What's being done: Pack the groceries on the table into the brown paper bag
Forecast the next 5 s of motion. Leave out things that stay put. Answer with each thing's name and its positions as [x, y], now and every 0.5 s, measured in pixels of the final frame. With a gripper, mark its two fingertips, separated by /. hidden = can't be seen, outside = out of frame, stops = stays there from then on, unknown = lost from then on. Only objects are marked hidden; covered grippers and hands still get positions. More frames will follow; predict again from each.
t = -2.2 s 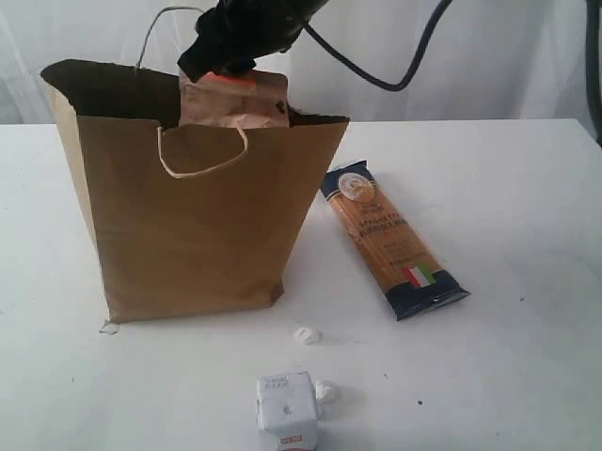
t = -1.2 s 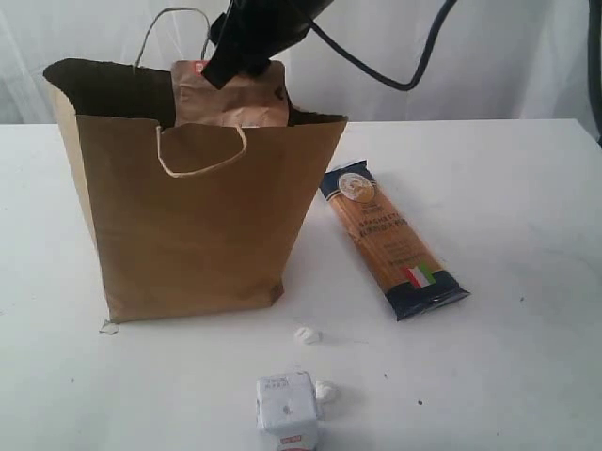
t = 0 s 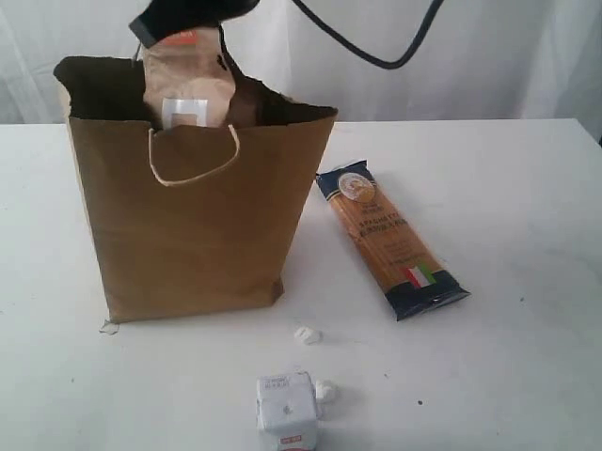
brown pouch with orange label: [190, 101] [190, 151] [190, 171] stops
spaghetti packet: [390, 240] [390, 240] [390, 240] [390, 240] [390, 240] [390, 240] [390, 240] [390, 240] [390, 240] [403, 284] [413, 305]
robot's right gripper: [180, 12]/[180, 12] [155, 19]/[168, 8] [165, 43]/[183, 26] [177, 48]/[194, 28] outside [455, 143]/[512, 118] [415, 249]/[460, 226] [390, 274]/[444, 251] [379, 291]/[429, 268] [419, 348]/[453, 332] [442, 386]/[500, 359]

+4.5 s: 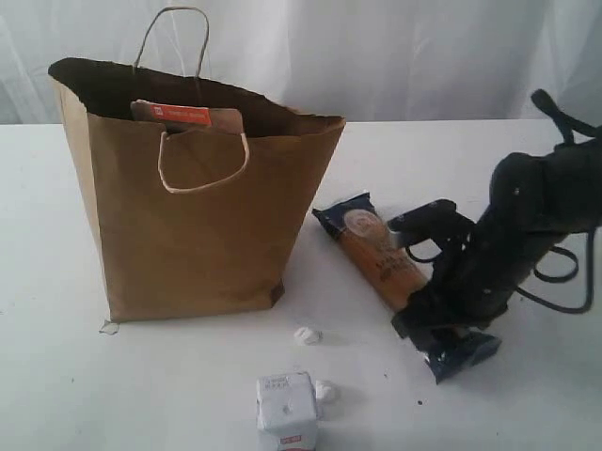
spaghetti packet: [403, 284] [413, 305] [424, 327] [431, 341] [432, 342] [442, 345] [454, 252] [469, 152] [468, 38] [361, 10] [248, 12]
robot's right gripper: [419, 348]/[453, 332] [442, 386]/[500, 359] [363, 262]/[418, 237] [346, 284]/[394, 252] [346, 294]/[391, 260] [357, 284]/[384, 268] [410, 171]/[442, 160] [455, 86]/[491, 75] outside outside outside

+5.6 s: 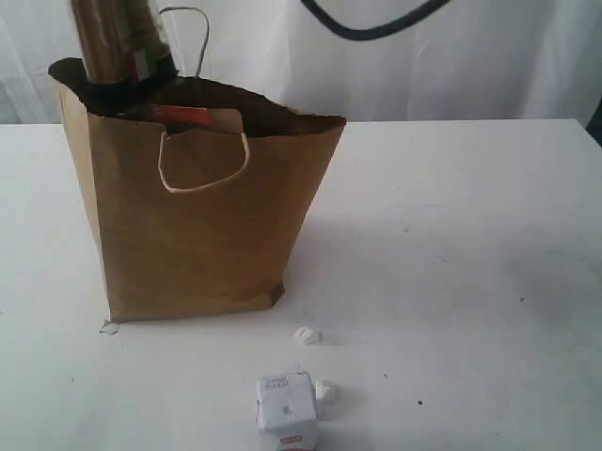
brown pouch with orange label: [190, 171] [194, 175] [198, 179] [195, 176] [198, 178] [208, 175] [223, 171] [230, 171] [233, 179] [233, 180] [229, 177]
spaghetti packet: [113, 14] [96, 34] [80, 54] [84, 69] [83, 62] [110, 65] [129, 67] [137, 93] [127, 114] [121, 126] [122, 141]
robot's right gripper: outside outside outside outside outside outside outside [60, 5]/outside [54, 30]/[83, 9] [37, 21]/[73, 7] [57, 70]/[89, 56]

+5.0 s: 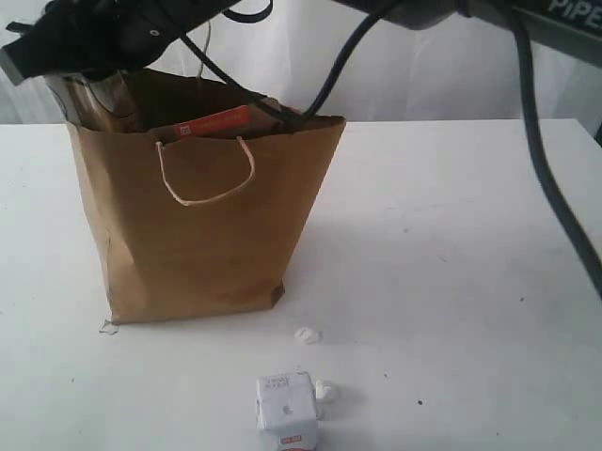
spaghetti packet: [122, 141] [122, 143] [120, 139] [117, 136] [115, 133] stops
robot's right gripper: [57, 70]/[89, 56] [49, 72]/[82, 61] [32, 82]/[96, 58] [36, 80]/[99, 55] [57, 44]/[122, 13] [83, 32]/outside [162, 68]/[224, 26] [240, 254]/[288, 190] outside/[265, 368] outside/[273, 369] outside/[296, 398]

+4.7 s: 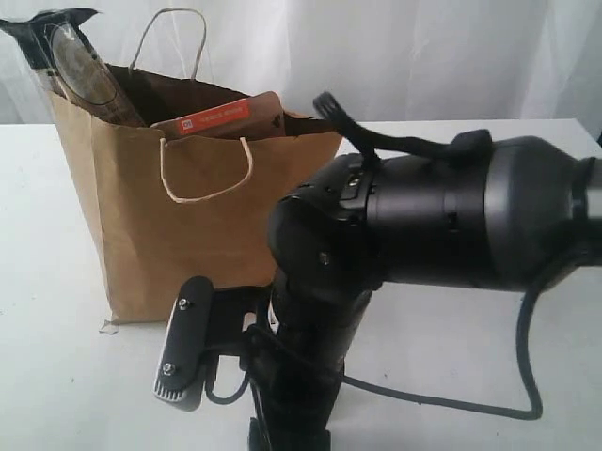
small white milk carton: hidden [237, 156] [214, 131] [176, 88] [145, 54] hidden hidden hidden hidden hidden hidden
robot's right gripper: outside/[283, 372] [266, 344]/[291, 290] [155, 35]/outside [128, 12]/outside [159, 71]/[193, 30] [159, 93]/[194, 59] [154, 113]/[191, 84] [156, 128]/[192, 102] [153, 132]/[190, 105] [124, 129]/[174, 96] [117, 112]/[170, 79]

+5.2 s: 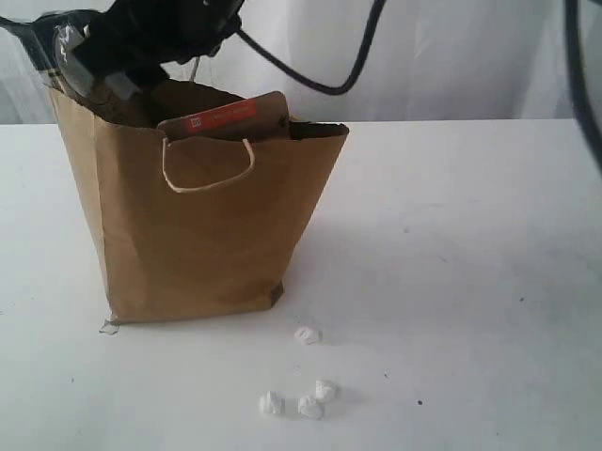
robot's right gripper: [124, 85]/[178, 51] [243, 46]/[302, 2] [457, 252]/[516, 202] [364, 357]/[406, 312] [308, 335]/[346, 309] [301, 352]/[334, 326] [288, 345]/[320, 319] [306, 340]/[311, 335] [313, 283]/[318, 279] [262, 72]/[268, 69] [272, 109]/[277, 106]

